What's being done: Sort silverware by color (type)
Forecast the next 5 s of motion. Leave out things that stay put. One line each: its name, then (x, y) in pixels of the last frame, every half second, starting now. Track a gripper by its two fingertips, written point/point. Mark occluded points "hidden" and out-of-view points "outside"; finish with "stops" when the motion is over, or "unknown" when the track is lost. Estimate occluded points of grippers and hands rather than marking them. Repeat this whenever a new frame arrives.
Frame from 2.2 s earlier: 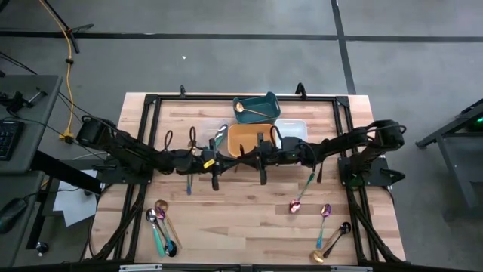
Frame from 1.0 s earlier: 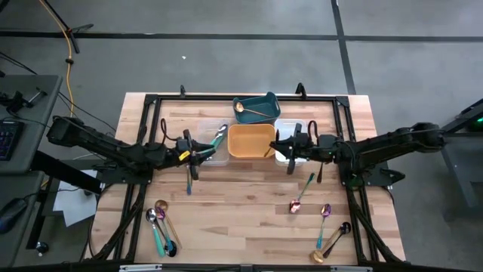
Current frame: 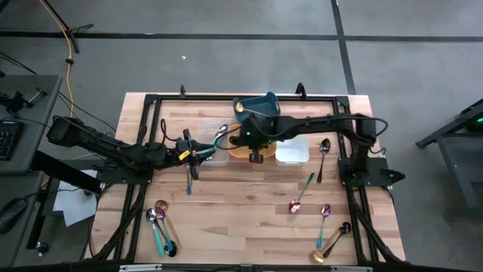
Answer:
robot's right gripper: (248, 144)/(248, 144) (251, 140)/(252, 138) (254, 140)/(255, 136) (261, 151)/(262, 147) (265, 164)/(266, 160) (278, 196)/(278, 191) (301, 204)/(300, 199) (302, 198)/(300, 194) (303, 198)/(300, 194) stops

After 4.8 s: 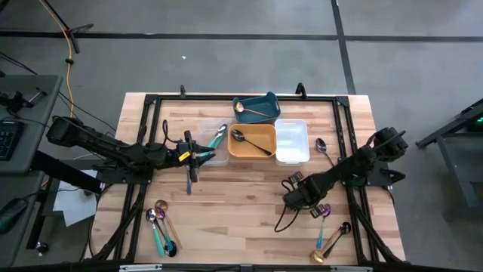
pink spoon with green handle: hidden hidden (276, 201) (262, 186) (248, 170) (239, 158) (250, 134) (276, 130) (289, 136) (289, 142) (288, 143)
robot's right gripper: (302, 198)/(302, 198) (300, 197)/(300, 197) (277, 204)/(277, 204) (236, 186)/(236, 186) (230, 161)/(230, 161) (230, 160)/(230, 160) (250, 130)/(250, 130) (285, 124)/(286, 123) (289, 133)/(289, 133) (288, 136)/(289, 135) (286, 140)/(287, 139)

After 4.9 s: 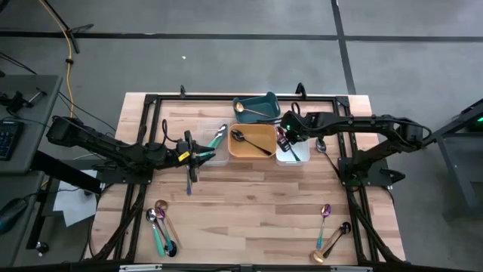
robot's left gripper: (215, 150)/(215, 154) (215, 150)/(216, 154) (215, 151)/(216, 155) (215, 151)/(216, 155) (215, 151)/(216, 155) (216, 154)/(216, 158) (209, 205)/(207, 210) (185, 221)/(182, 225) (173, 222)/(170, 226) (171, 218)/(167, 222) (171, 217)/(170, 218)
robot's right gripper: (287, 137)/(289, 136) (267, 152)/(268, 150) (262, 155)/(263, 153) (266, 157)/(266, 155) (266, 160)/(266, 157) stops

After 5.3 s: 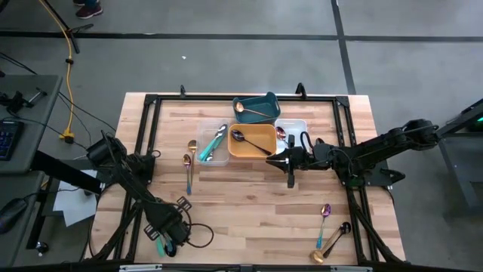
gold spoon: hidden hidden hidden (226, 166) (230, 164) (233, 162) (233, 162) (233, 162) (233, 162) (235, 165) (242, 168)
robot's left gripper: (173, 215)/(173, 215) (187, 203)/(187, 203) (216, 183)/(216, 184) (227, 171)/(227, 171) (233, 160)/(233, 160) (235, 161)/(235, 161) (235, 161)/(235, 161) (235, 161)/(235, 161) (235, 161)/(235, 162) (237, 164)/(237, 164) (245, 168)/(245, 168)
robot's right gripper: (266, 161)/(266, 159) (266, 161)/(266, 159) (266, 161)/(266, 159) (266, 161)/(266, 159) (266, 160)/(266, 158) (266, 159)/(266, 157) (267, 153)/(267, 151) (267, 153)/(267, 151) (267, 151)/(267, 149) (260, 157)/(260, 154) (246, 165)/(248, 153)

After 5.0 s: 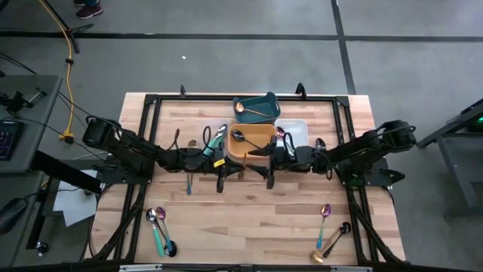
gold spoon: (242, 168) (243, 167) (243, 167) (244, 167) (246, 166) (257, 162) (257, 148) (259, 120) (258, 116) (257, 112) (257, 110)
robot's left gripper: (245, 168)/(245, 168) (245, 167)/(245, 168) (246, 168)/(246, 168) (246, 166)/(246, 167) (241, 164)/(241, 169) (233, 160)/(233, 166) (233, 160)/(233, 166) (231, 166)/(230, 172) (220, 171)/(218, 177) stops
robot's right gripper: (246, 165)/(248, 153) (246, 165)/(247, 155) (238, 169)/(239, 159) (239, 164)/(239, 163) (241, 163)/(241, 162) (253, 159)/(253, 158) (254, 140)/(254, 139) (250, 98)/(251, 97) (249, 97)/(250, 97) (259, 99)/(259, 99) (259, 101)/(260, 100)

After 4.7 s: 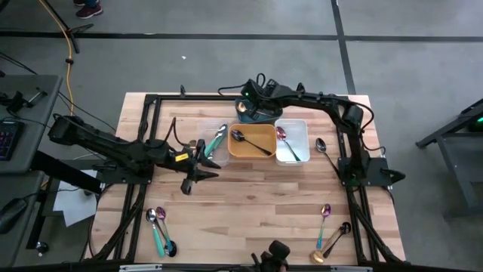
robot's left gripper: (221, 168)/(219, 175) (221, 168)/(219, 175) (221, 168)/(219, 175) (221, 169)/(219, 175) (221, 170)/(219, 176) (222, 164)/(221, 170) (222, 164)/(221, 170) (222, 165)/(221, 171) (222, 159)/(222, 165) stops
robot's right gripper: (260, 100)/(260, 99) (258, 103)/(259, 101) (256, 105)/(258, 103) (254, 107)/(259, 100) (265, 122)/(269, 114) (260, 164)/(260, 154) (261, 168)/(262, 158) (262, 170)/(262, 160) (262, 169)/(262, 159) (262, 173)/(262, 164) (305, 209)/(312, 204)

